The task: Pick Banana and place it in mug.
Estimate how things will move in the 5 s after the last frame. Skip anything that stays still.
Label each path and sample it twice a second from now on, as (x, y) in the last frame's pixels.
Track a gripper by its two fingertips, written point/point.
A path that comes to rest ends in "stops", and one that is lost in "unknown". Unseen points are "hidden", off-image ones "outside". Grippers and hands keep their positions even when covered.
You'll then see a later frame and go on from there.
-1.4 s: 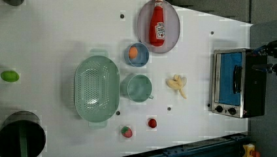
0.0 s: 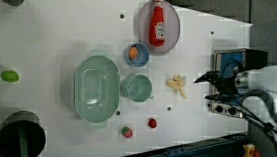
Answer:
peeled toy banana: (177, 85) (177, 85) (177, 85) (184, 86) (202, 86) (225, 83) (233, 83) (182, 97) (150, 98) (142, 96) (140, 94)
black robot gripper: (194, 82)/(204, 97) (182, 82)/(191, 96) (174, 81)/(183, 93) (179, 80)/(186, 92) (198, 82)/(204, 92) (221, 79)/(227, 89) (230, 79)/(235, 89) (177, 95)/(185, 104) (146, 94)/(153, 104) (139, 92)/(145, 101) (158, 83)/(165, 97)

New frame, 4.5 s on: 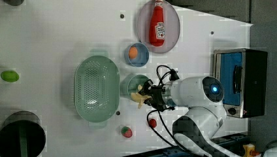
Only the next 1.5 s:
peeled toy banana: (142, 96) (140, 94) (138, 92) (136, 89)
black robot gripper: (138, 92)/(144, 101) (157, 84)/(165, 97) (177, 75)/(185, 93) (196, 67)/(206, 89)

